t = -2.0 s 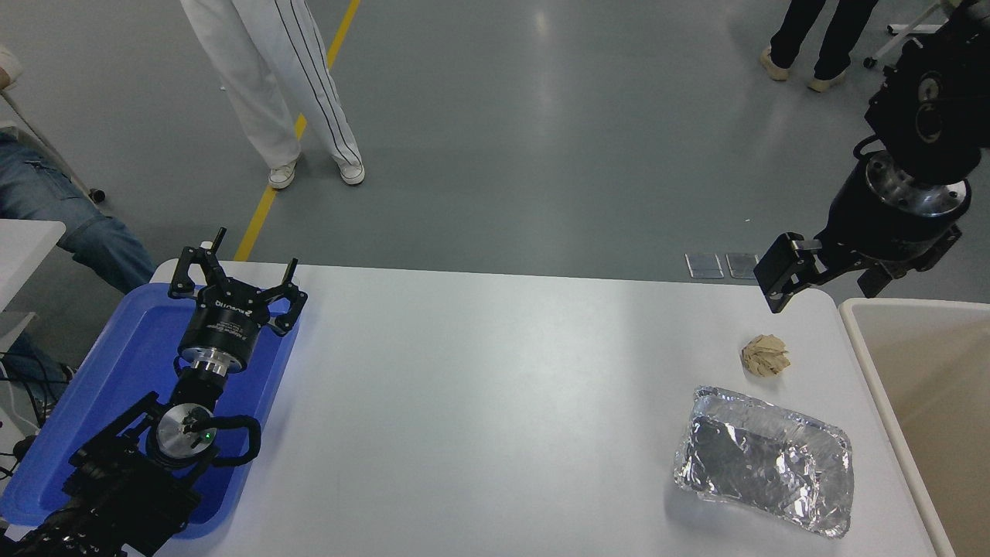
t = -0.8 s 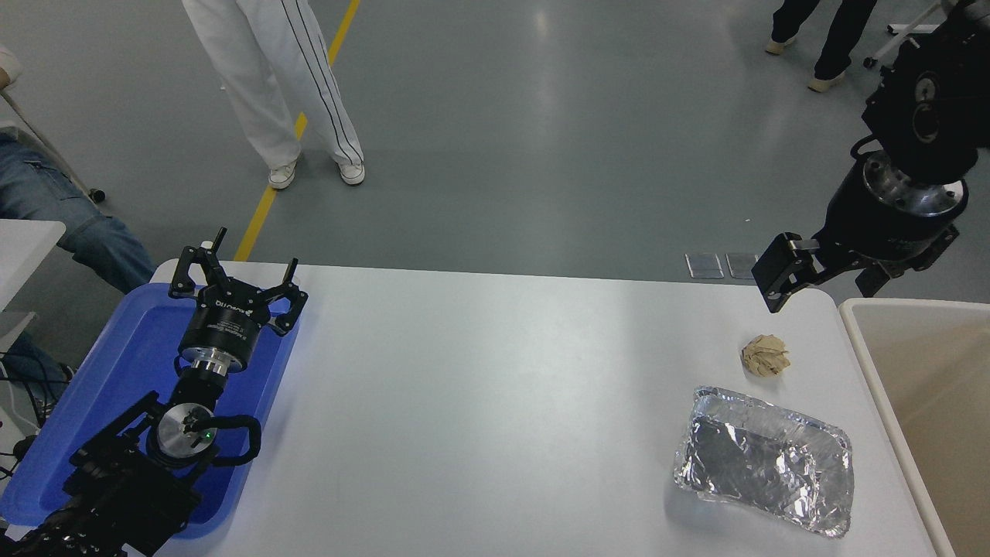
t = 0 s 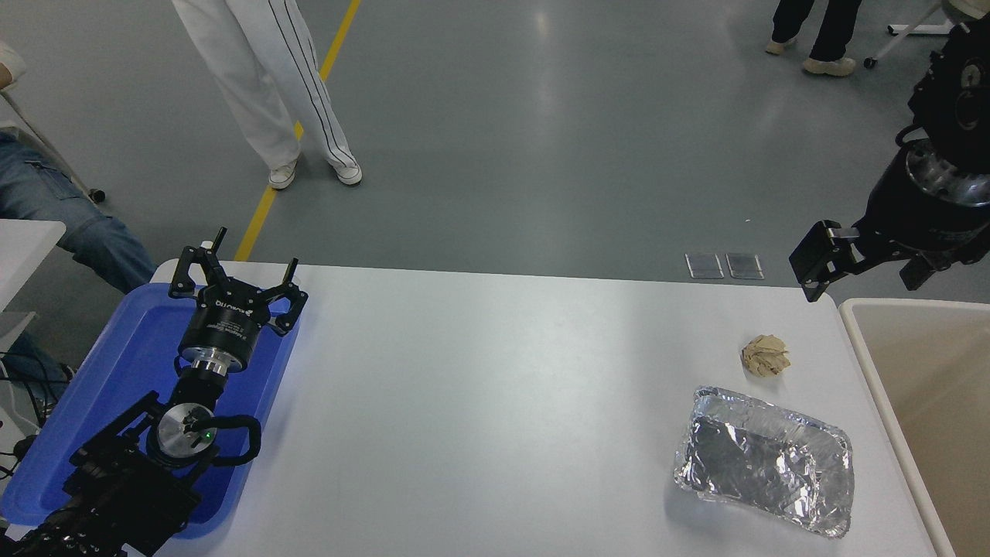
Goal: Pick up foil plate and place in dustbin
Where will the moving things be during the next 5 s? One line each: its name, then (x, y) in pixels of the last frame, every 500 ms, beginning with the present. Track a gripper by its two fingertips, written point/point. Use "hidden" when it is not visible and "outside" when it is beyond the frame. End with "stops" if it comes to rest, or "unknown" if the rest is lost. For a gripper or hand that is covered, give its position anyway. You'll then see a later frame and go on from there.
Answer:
aluminium foil plate: (764, 461) (764, 461) (764, 461) (764, 461) (764, 461) (764, 461) (764, 461) (764, 461) (760, 456) (766, 452) (777, 428)
robot's right gripper: (815, 288)/(908, 278) (841, 328)/(934, 325) (845, 412)/(934, 418) (829, 426)/(901, 445) (826, 447)/(901, 469) (825, 475)/(897, 503) (823, 483)/(883, 509) (830, 495)/(846, 503) (823, 507)/(823, 507) (835, 509)/(835, 509) (847, 487)/(847, 487)

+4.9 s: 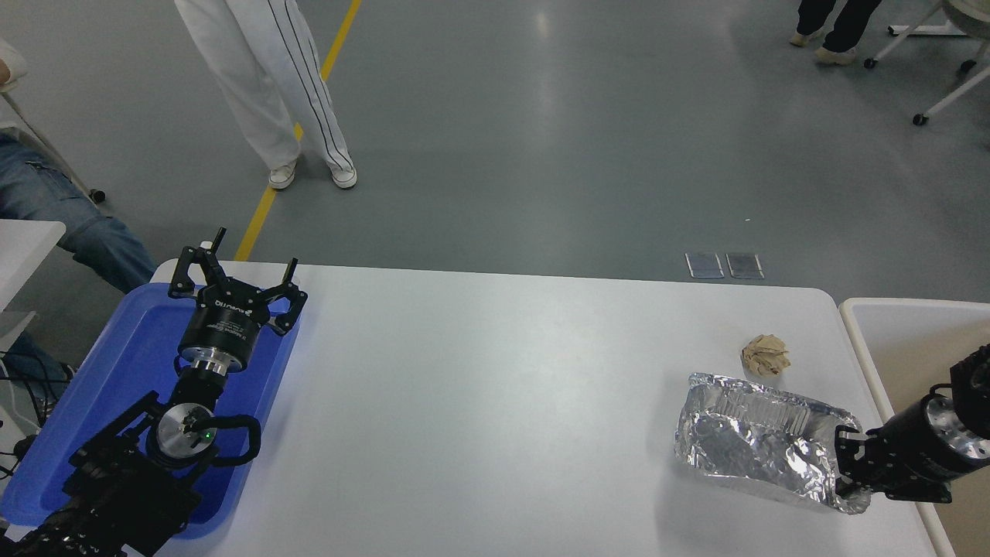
aluminium foil plate: (773, 441) (793, 375) (813, 263) (844, 190) (919, 206) (988, 257) hidden (988, 371) (981, 398) (977, 380) (975, 355)
robot's right gripper: (845, 491)/(845, 491) (873, 418)/(873, 418) (911, 274)/(911, 274) (927, 201)/(927, 201) outside outside outside outside outside outside outside

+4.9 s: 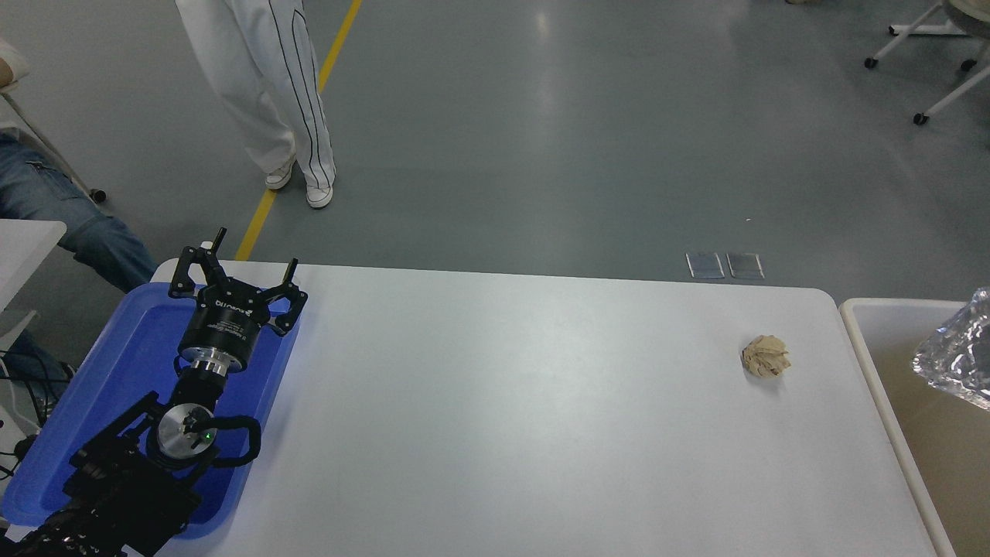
aluminium foil plate: (975, 354) (976, 357) (977, 365) (946, 440) hidden hidden hidden hidden hidden hidden hidden
robot's right gripper: outside outside outside outside outside outside outside outside (976, 448)/outside (983, 357)/outside (923, 266)/outside

